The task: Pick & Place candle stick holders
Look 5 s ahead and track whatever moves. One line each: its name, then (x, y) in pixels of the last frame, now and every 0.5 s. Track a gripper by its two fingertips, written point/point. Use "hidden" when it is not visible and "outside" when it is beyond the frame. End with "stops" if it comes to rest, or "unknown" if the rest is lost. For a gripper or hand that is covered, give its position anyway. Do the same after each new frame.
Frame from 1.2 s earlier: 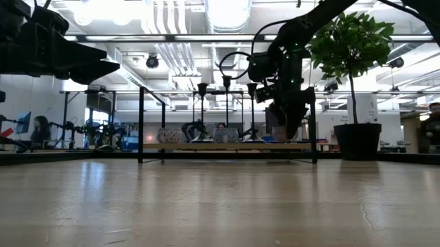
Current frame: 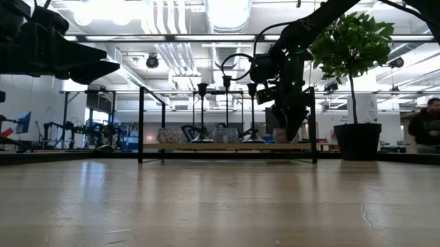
robot's right gripper: (290, 142)/(284, 142) (289, 142)/(283, 142) (290, 142)/(284, 140) (287, 134)/(282, 133) (286, 126)/(281, 125) (285, 110)/(281, 111) (276, 56)/(273, 67) (301, 6)/(301, 10) (335, 30)/(335, 30) (336, 43)/(336, 43) (343, 78)/(343, 78)

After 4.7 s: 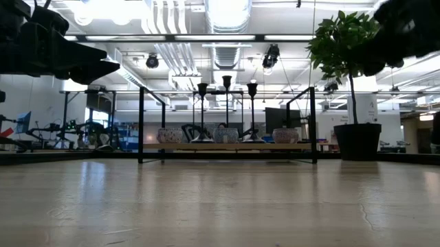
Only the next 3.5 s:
robot's right gripper: (338, 56)/(338, 56) (344, 69)/(344, 69) (343, 64)/(343, 64) stops

